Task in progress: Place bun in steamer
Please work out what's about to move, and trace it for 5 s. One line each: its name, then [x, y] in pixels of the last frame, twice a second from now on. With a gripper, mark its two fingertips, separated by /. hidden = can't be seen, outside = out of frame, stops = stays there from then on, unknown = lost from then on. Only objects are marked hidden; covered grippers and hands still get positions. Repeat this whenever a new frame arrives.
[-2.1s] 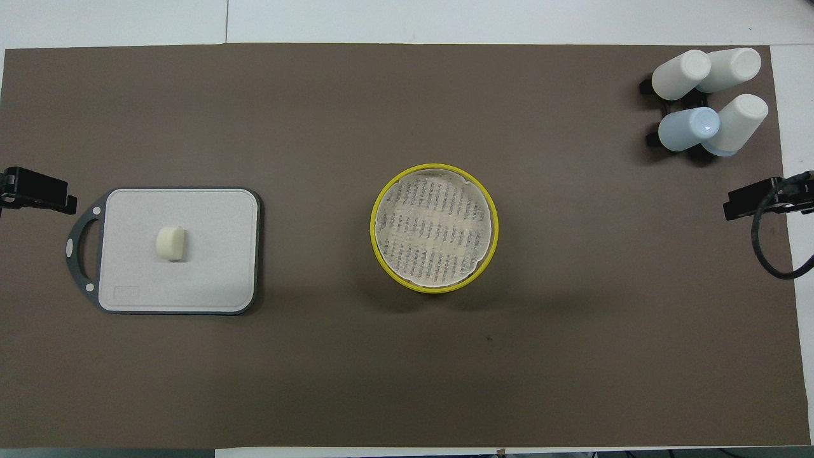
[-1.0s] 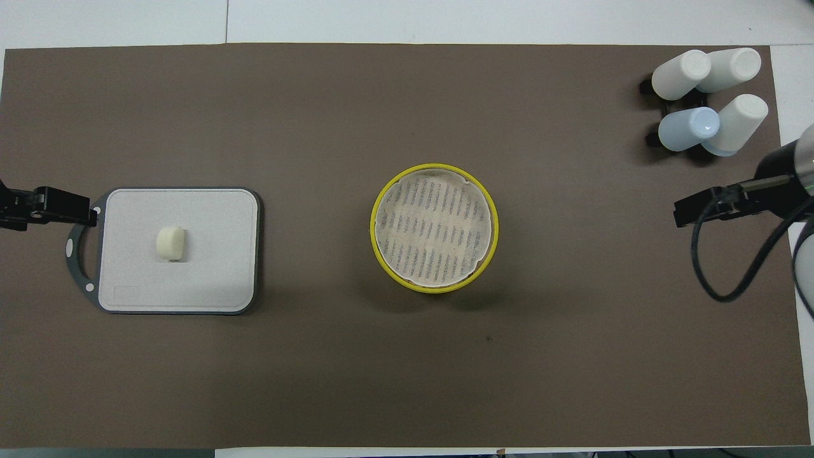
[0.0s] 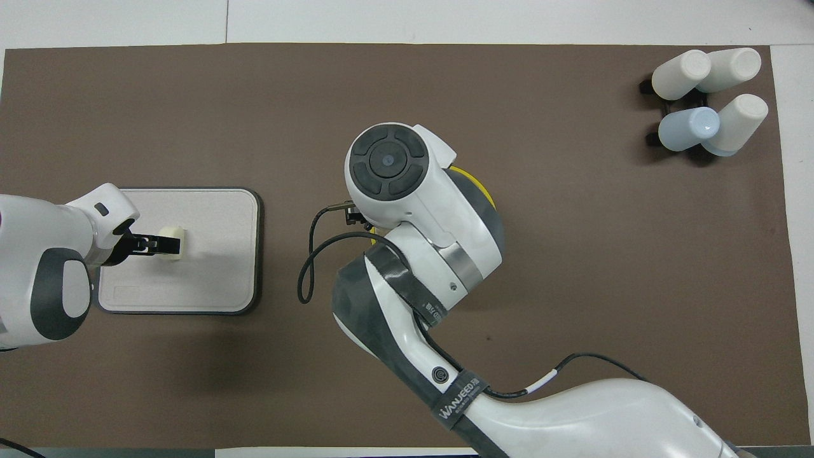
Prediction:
small white bun: [170, 243] [170, 243] [170, 243] [167, 236] [172, 211] [178, 205] [257, 197] hidden hidden [429, 251] hidden
yellow-rimmed steamer lid: [435, 226] [435, 226] [435, 226] [435, 226] [437, 226] [477, 214] [603, 186] [646, 178] [653, 177] [625, 182] [493, 206]
robot's left gripper: [174, 245]/[127, 245] [184, 241]/[139, 240] [183, 242]/[159, 241] [175, 233]/[163, 234] [185, 199]/[169, 201] [188, 197]/[172, 200] [251, 186]/[235, 190] [428, 231]/[414, 235] [438, 243]/[414, 247] [410, 213]/[362, 226] [247, 179]/[191, 196]
robot's right gripper: [422, 212]/[370, 218] [408, 235]/[359, 240] [400, 238]/[369, 242] [392, 242]/[369, 245] [379, 243]/[374, 244] [403, 228]/[398, 229] [526, 201]/[521, 202] [592, 193]/[587, 195] [587, 196]/[582, 198] [573, 193]/[567, 195] [420, 222]/[415, 222]

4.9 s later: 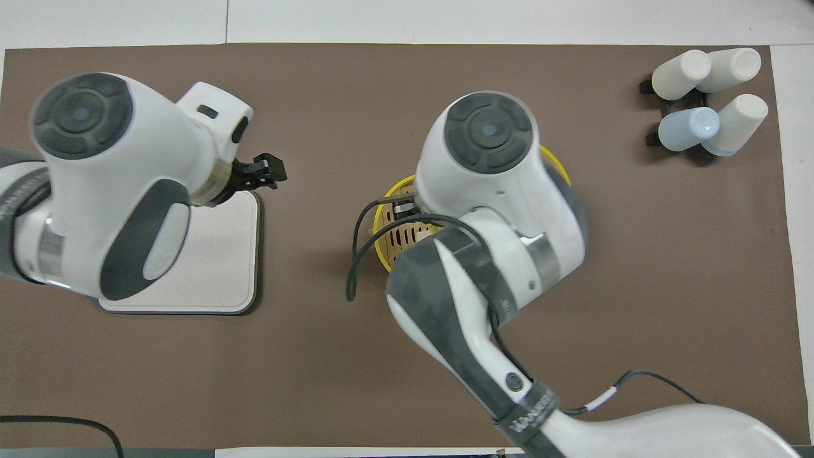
yellow-rimmed steamer lid: [500, 205] [445, 212] [440, 218] [437, 223] stops
robot's left gripper: [267, 180]/[211, 198] [128, 197]/[64, 207] [92, 220]/[22, 225] [99, 210]/[31, 216] [102, 200]/[36, 207] [94, 198]/[27, 204] [79, 203]/[9, 211] stops
robot's right gripper: [433, 217]/[428, 217] [384, 221]/[379, 222] [380, 230]/[375, 231] [379, 233]/[374, 234] [376, 236]/[370, 236] [395, 232]/[354, 236] [484, 182]/[429, 178] [669, 172]/[605, 174] [679, 224]/[613, 227] [722, 224]/[655, 226] [716, 210]/[650, 214]

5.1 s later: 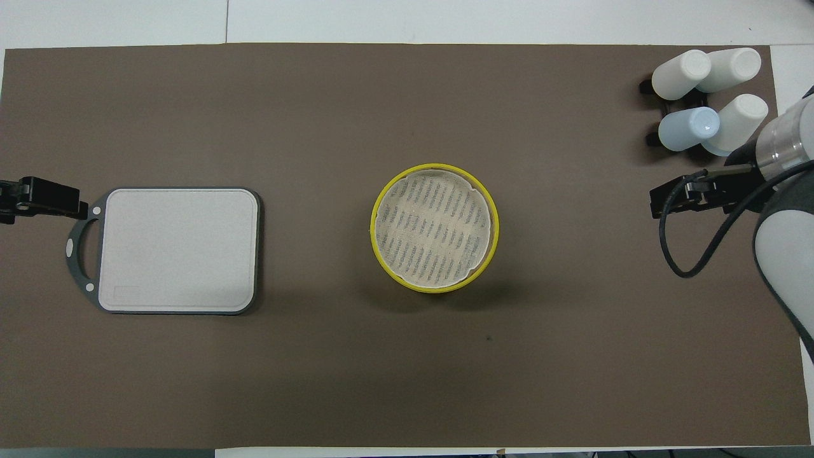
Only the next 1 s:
robot's right gripper: [721, 206]/[655, 211] [744, 214]/[677, 215] [790, 205]/[723, 200]

